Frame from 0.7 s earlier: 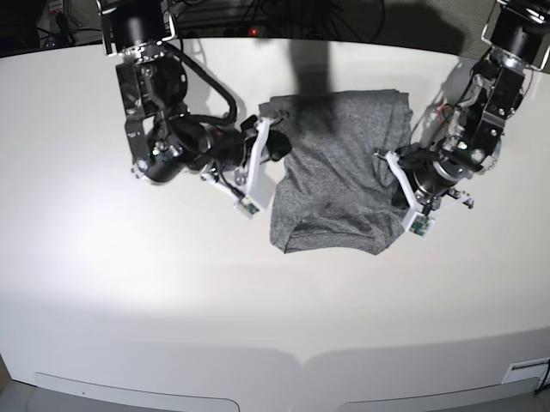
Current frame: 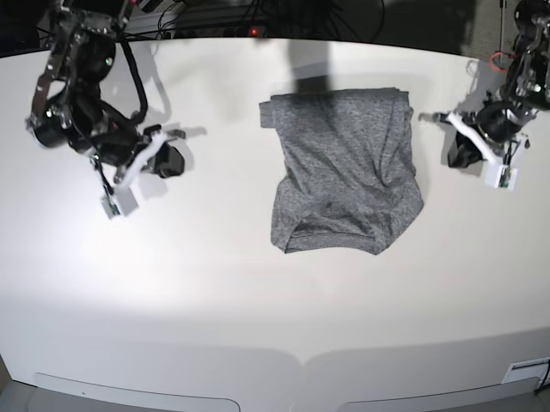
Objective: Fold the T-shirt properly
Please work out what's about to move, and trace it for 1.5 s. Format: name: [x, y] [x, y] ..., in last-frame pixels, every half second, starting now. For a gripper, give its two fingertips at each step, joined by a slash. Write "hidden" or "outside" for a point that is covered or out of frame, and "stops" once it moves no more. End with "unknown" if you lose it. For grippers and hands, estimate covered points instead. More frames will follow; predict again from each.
robot's left gripper: [444, 163]/[444, 163] [482, 87]/[482, 87] [471, 2]/[471, 1] outside
robot's right gripper: [177, 185]/[177, 185] [127, 75]/[127, 75] outside outside

